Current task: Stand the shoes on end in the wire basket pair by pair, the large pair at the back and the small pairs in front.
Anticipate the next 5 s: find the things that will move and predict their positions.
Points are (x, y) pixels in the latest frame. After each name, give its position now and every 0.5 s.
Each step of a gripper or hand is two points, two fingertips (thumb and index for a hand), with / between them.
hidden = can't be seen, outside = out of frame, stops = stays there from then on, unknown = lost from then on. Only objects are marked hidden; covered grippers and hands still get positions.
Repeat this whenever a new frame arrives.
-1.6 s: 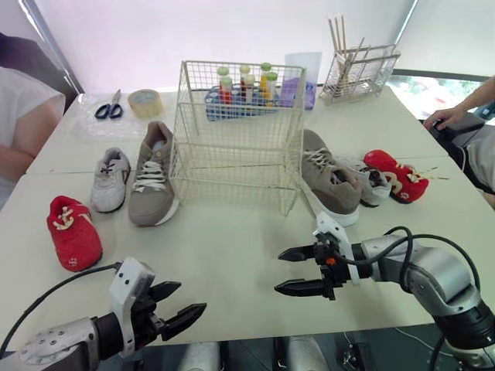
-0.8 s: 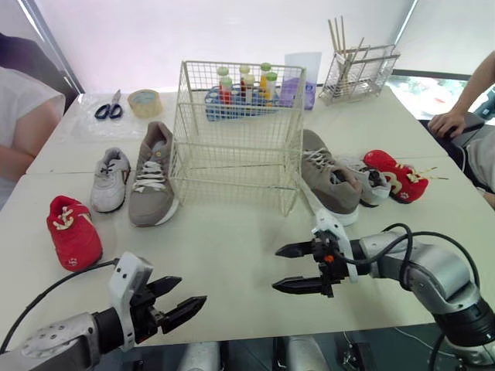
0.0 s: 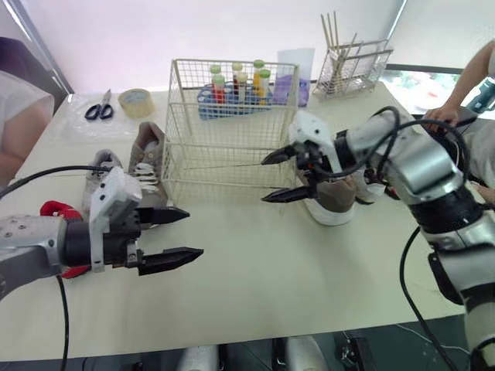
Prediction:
cream wire basket: (230, 136) (231, 137) (232, 138) (235, 147) (233, 151) (235, 151) (236, 151) (236, 151) (236, 151) (231, 153) (231, 151)
large grey sneaker: (322, 178) (321, 178) (320, 178) (319, 178) (319, 179) (320, 179) (320, 179) (318, 179) (319, 179) (313, 179) (398, 79)
small white sneaker: (358, 179) (357, 179) (356, 179) hidden hidden (356, 179) (354, 179) (350, 177) (350, 177) (346, 178) (360, 169)
left gripper: (190, 215)/(204, 251) (186, 222)/(203, 256) (183, 230)/(201, 261) (188, 227)/(205, 260) (191, 228)/(208, 261) (191, 221)/(207, 251) (213, 229)/(228, 260) (224, 241)/(237, 275) (224, 241)/(238, 274) (220, 246)/(237, 278) (218, 230)/(230, 260)
right gripper: (261, 163)/(261, 199) (261, 175)/(261, 197) (261, 188)/(261, 194) (263, 204)/(263, 211) (262, 204)/(262, 221) (268, 122)/(254, 157) (356, 143)/(329, 157) (369, 177)/(337, 184) (340, 182)/(317, 189) (331, 182)/(323, 185) (433, 43)/(424, 50)
human hand: (452, 126)/(434, 131) (447, 129)/(432, 132) (443, 132)/(430, 132) (441, 131)/(427, 131) (439, 131)/(426, 131) outside (442, 131)/(429, 131) (439, 131)/(427, 131) (439, 131)/(427, 131) (432, 132)/(421, 132) (441, 128)/(427, 128)

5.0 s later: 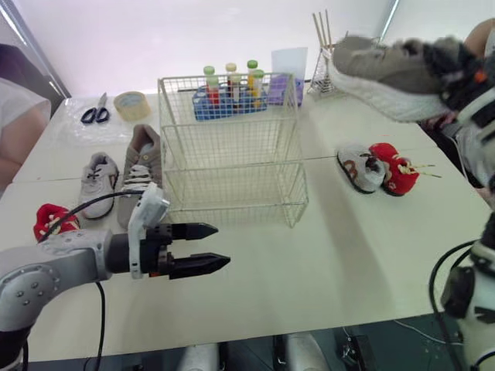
large grey sneaker: (398, 79) (356, 94) (315, 110) (295, 143) (290, 168) (284, 178) (280, 174) (284, 132) (287, 90) (289, 77) (303, 16)
left gripper: (218, 230)/(230, 260) (180, 189)/(190, 209) (143, 149)/(149, 159) (160, 142)/(158, 148) (177, 179)/(182, 212) (182, 219)/(201, 276) (213, 230)/(233, 247) (231, 198)/(249, 207) (250, 166)/(266, 167) (246, 166)/(262, 171) (215, 155)/(231, 177)
right gripper: (433, 43)/(424, 50) outside outside (456, 0)/(468, 4) (396, 22)/(415, 35) (325, 41)/(355, 70) (335, 9)/(373, 54) (330, 52)/(350, 65) (326, 96)/(328, 77) (322, 93)/(313, 77) (337, 15)/(333, 13)

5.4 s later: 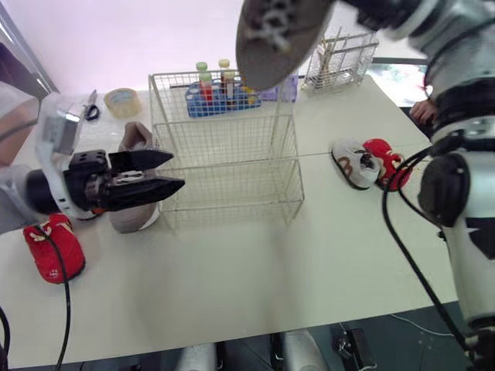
cream wire basket: (227, 151) (227, 151) (227, 151) (227, 151) (229, 150) (239, 149) (239, 149) (236, 149) (234, 149) (236, 149) (240, 149)
large grey sneaker: (290, 6) (252, 56) (254, 78) (257, 91) (268, 93) (279, 94) (280, 94) (276, 94) (273, 94) (275, 94) (280, 94)
large grey sneaker: (135, 179) (135, 179) (135, 179) (135, 179) (137, 179) (145, 175) (145, 175) (142, 177) (140, 178) (142, 177) (146, 177)
small white sneaker: (355, 164) (355, 164) (355, 164) (355, 164) (357, 165) (365, 169) (366, 169) (363, 168) (361, 168) (363, 168) (366, 169)
small white sneaker: (90, 185) (90, 185) (90, 185) (90, 185) (92, 184) (100, 179) (100, 179) (97, 181) (95, 182) (97, 181) (101, 179)
left gripper: (174, 155)/(186, 182) (166, 167)/(181, 190) (168, 169)/(183, 192) (154, 157)/(167, 174) (87, 109)/(94, 108) (128, 144)/(133, 145) (137, 151)/(143, 153) (115, 110)/(120, 113) (125, 121)/(130, 124) (147, 150)/(152, 153) (149, 155)/(154, 158)
right gripper: (317, 0)/(306, 0) (271, 50)/(260, 71) (285, 53)/(264, 78) (310, 20)/(298, 57) (320, 35)/(330, 86) (252, 174)/(276, 229) (249, 160)/(265, 214) (252, 145)/(263, 196) (266, 144)/(282, 194) (279, 142)/(300, 199) (270, 132)/(274, 181)
human hand: (432, 122)/(421, 123) outside (435, 121)/(423, 122) outside (436, 123)/(424, 123) (450, 126)/(437, 126) (451, 127)/(438, 127) (447, 126)/(434, 127) outside outside outside

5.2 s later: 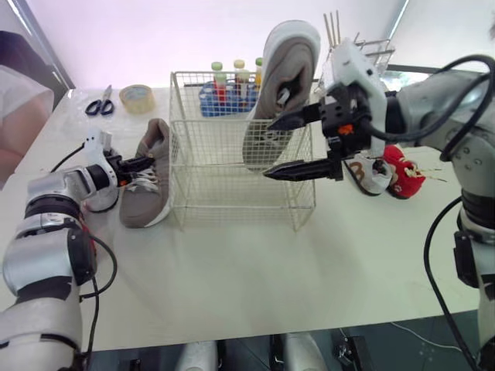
large grey sneaker: (282, 94) (285, 93) (285, 93) (280, 93) (284, 94) (284, 94) (281, 94) (276, 95) (275, 98) (274, 98) (268, 96)
large grey sneaker: (148, 176) (116, 78) (138, 24) (222, 37) (223, 60) (217, 79) (205, 91) (196, 94) (198, 97) (195, 97) (189, 96)
small white sneaker: (367, 169) (371, 170) (370, 170) (366, 169) (369, 170) (369, 170) (366, 169) (363, 168) (363, 169) (361, 169) (378, 127)
left gripper: (149, 158)/(155, 160) (102, 59)/(116, 60) (115, 0)/(134, 0) (200, 6)/(218, 8) (197, 38)/(225, 52) (187, 58)/(226, 79) (173, 68)/(210, 91) (190, 133)/(217, 162) (244, 239)/(264, 282) (237, 235)/(259, 276) (221, 219)/(242, 258)
right gripper: (267, 128)/(263, 174) (279, 107)/(274, 154) (308, 92)/(297, 138) (348, 88)/(330, 130) (339, 87)/(321, 129) (333, 89)/(316, 128) (334, 101)/(319, 135) (358, 130)/(339, 154) (391, 175)/(361, 182) (383, 176)/(357, 177) (396, 134)/(374, 141)
human hand: outside outside outside (471, 166)/(459, 169) (460, 167)/(450, 163) (461, 168)/(450, 163) (458, 168)/(448, 162) (454, 168)/(445, 163) (454, 170)/(445, 166) (452, 169)/(444, 165) (449, 161)/(439, 156)

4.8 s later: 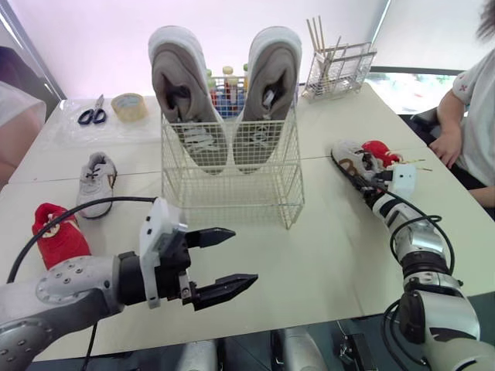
small white sneaker: (355, 163) (412, 72) (302, 89) (266, 173) (254, 199) (242, 160) (210, 70) (241, 93) (261, 112) (303, 73) (280, 116)
left gripper: (236, 233)/(258, 276) (200, 199)/(217, 231) (144, 133)/(148, 138) (188, 182)/(192, 205) (207, 202)/(214, 224) (202, 181)/(212, 187) (183, 114)/(190, 109) (210, 139)/(220, 134) (225, 153)/(237, 151) (193, 185)/(202, 206) (182, 187)/(190, 214)
right gripper: (374, 172)/(350, 174) (429, 77)/(410, 90) (379, 66)/(348, 108) (307, 129)/(310, 166) (283, 148)/(298, 184) (295, 129)/(305, 151) (325, 89)/(319, 76) (297, 99)/(296, 74) (288, 97)/(288, 80) (316, 51)/(317, 61) (290, 94)/(291, 108)
human hand: (449, 168)/(440, 165) (449, 150)/(439, 144) (455, 161)/(445, 158) outside outside outside outside outside outside (448, 155)/(439, 148) outside

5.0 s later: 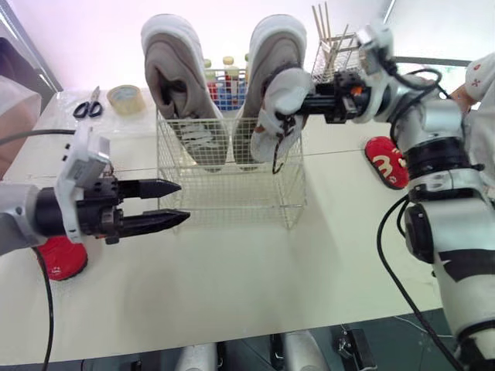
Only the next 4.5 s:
cream wire basket: (230, 149) (230, 149) (230, 149) (231, 149) (236, 149) stops
large grey sneaker: (270, 90) (269, 90) (269, 90) (270, 91) (275, 92) stops
large grey sneaker: (184, 90) (184, 90) (184, 90) (185, 90) (192, 90) stops
small white sneaker: (280, 116) (275, 128) (271, 140) (268, 150) (273, 150) stops
small white sneaker: (94, 184) (94, 184) (93, 184) (93, 183) (98, 180) (102, 177) (81, 145) (73, 105) (83, 53) (157, 45)
left gripper: (182, 187)/(190, 214) (164, 176)/(177, 200) (145, 164)/(164, 186) (127, 157)/(148, 175) (110, 163)/(124, 171) (94, 170)/(99, 168) (68, 136)/(74, 137) (50, 90)/(59, 93) (45, 26)/(60, 26) (115, 16)/(135, 19)
right gripper: (290, 94)/(291, 108) (305, 93)/(303, 113) (320, 92)/(315, 117) (325, 97)/(318, 129) (284, 125)/(287, 169) (244, 154)/(255, 209) (242, 143)/(250, 196) (251, 122)/(251, 156) (276, 86)/(262, 75) (302, 81)/(283, 56)

